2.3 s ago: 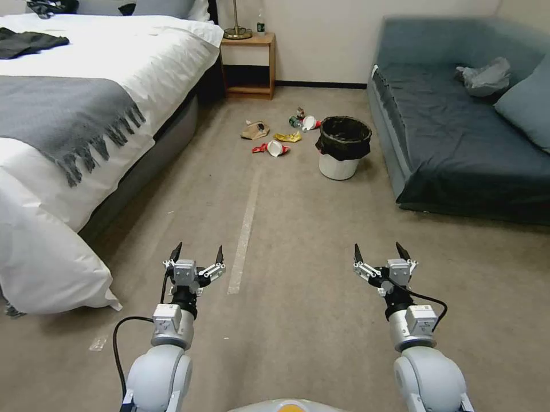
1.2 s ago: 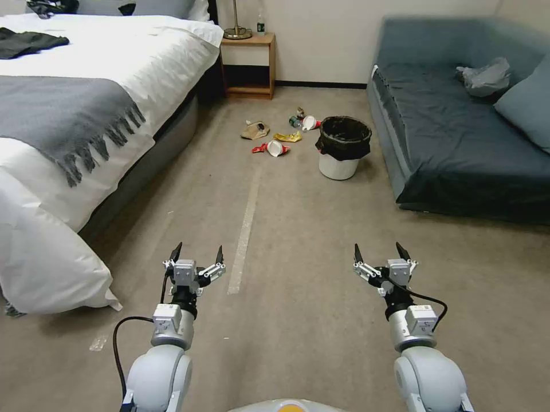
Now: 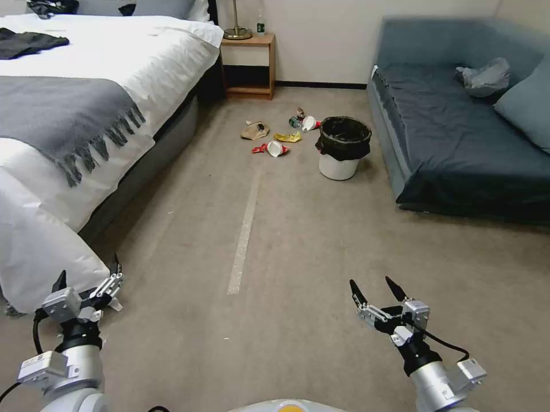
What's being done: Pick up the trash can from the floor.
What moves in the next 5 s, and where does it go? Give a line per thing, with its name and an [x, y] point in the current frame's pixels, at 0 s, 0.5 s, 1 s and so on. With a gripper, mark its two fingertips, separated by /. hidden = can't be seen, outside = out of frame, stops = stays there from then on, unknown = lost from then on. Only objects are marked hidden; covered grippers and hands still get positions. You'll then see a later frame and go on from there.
white trash can with black liner: [342, 148] [338, 147] [323, 146] [277, 146] [242, 146] [235, 147] [235, 151] [233, 161] [230, 175] [225, 191] [221, 209]

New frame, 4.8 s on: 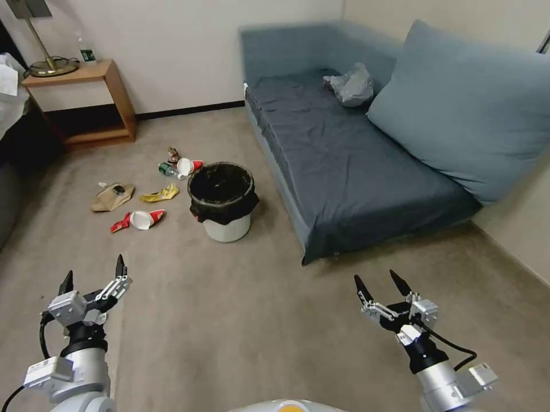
white trash can with black liner: [223, 202] [218, 221] [212, 240] [209, 251] [209, 251] [209, 251] [209, 251] [209, 251] [206, 250] [200, 245] [193, 240]
robot's left gripper: [70, 272]/[119, 254] [71, 272]/[119, 254] [71, 272]/[119, 255] [72, 270]/[120, 252] [93, 243]/[130, 224] [129, 246]/[162, 229] [152, 250]/[183, 236] [166, 257]/[192, 244] [174, 253]/[184, 248] [171, 248]/[171, 248] [151, 241]/[152, 241]
robot's right gripper: [392, 268]/[357, 273] [391, 267]/[357, 273] [390, 266]/[357, 271] [379, 262]/[348, 273] [376, 254]/[346, 267] [376, 254]/[346, 266] [381, 252]/[350, 263] stops

